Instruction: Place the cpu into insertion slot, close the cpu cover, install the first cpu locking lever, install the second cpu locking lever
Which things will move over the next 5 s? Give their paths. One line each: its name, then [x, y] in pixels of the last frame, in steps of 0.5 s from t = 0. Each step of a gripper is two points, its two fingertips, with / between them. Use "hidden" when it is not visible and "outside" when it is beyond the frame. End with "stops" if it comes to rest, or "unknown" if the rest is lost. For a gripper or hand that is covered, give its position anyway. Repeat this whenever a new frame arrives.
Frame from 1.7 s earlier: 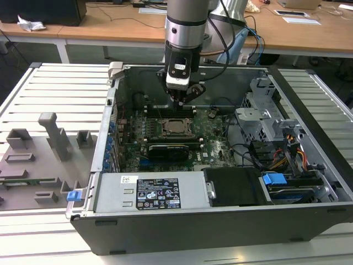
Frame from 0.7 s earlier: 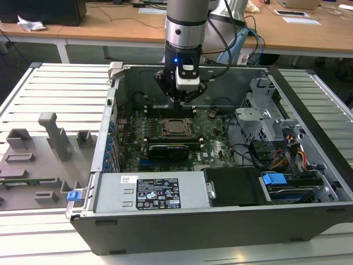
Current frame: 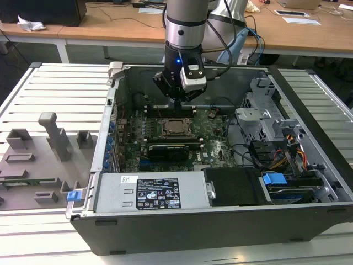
gripper: [178, 112]/[177, 112] [178, 112]/[177, 112] [178, 112]/[177, 112] [178, 112]/[178, 112] [177, 112]/[177, 112] [169, 112]/[169, 112] [163, 112]/[163, 112] [160, 113]/[159, 113] [155, 113]/[154, 113] [152, 113]/[152, 113] [152, 111]/[151, 111]

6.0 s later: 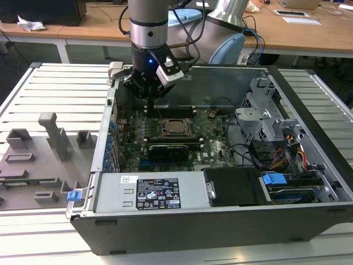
first metal CPU locking lever: [159, 113] [159, 113] [160, 112] [162, 112] [164, 112] [167, 113] [169, 113] stops
gripper: [151, 110]/[151, 110] [151, 108]/[151, 108] [153, 107]/[153, 107] [159, 108]/[158, 108] [164, 108]/[164, 108] [168, 109]/[168, 109] [168, 108]/[168, 108] [170, 109]/[170, 109] [172, 110]/[172, 110] stops

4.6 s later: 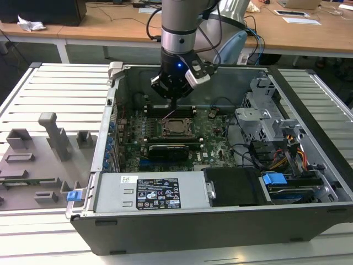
gripper: [173, 109]/[173, 109] [174, 109]/[174, 109] [177, 110]/[176, 110] [179, 111]/[178, 111] [180, 113]/[179, 113] [180, 114]/[180, 114] [181, 115]/[180, 115] [181, 117]/[180, 117] stops

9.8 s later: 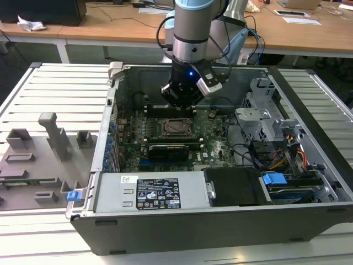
gripper: [182, 116]/[182, 116] [183, 112]/[183, 112] [183, 115]/[183, 115] [184, 118]/[184, 118] [184, 119]/[184, 119] [184, 118]/[184, 118] [184, 119]/[184, 119] [185, 121]/[184, 122] [184, 123]/[184, 123] [184, 125]/[184, 125] [183, 126]/[183, 126]

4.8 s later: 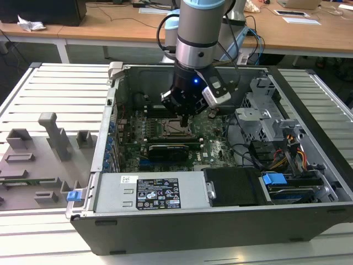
gripper: [184, 126]/[183, 126] [183, 129]/[183, 129] [178, 131]/[178, 131] [172, 132]/[172, 132] [172, 134]/[171, 135] [169, 134]/[169, 134] [168, 135]/[167, 135] stops

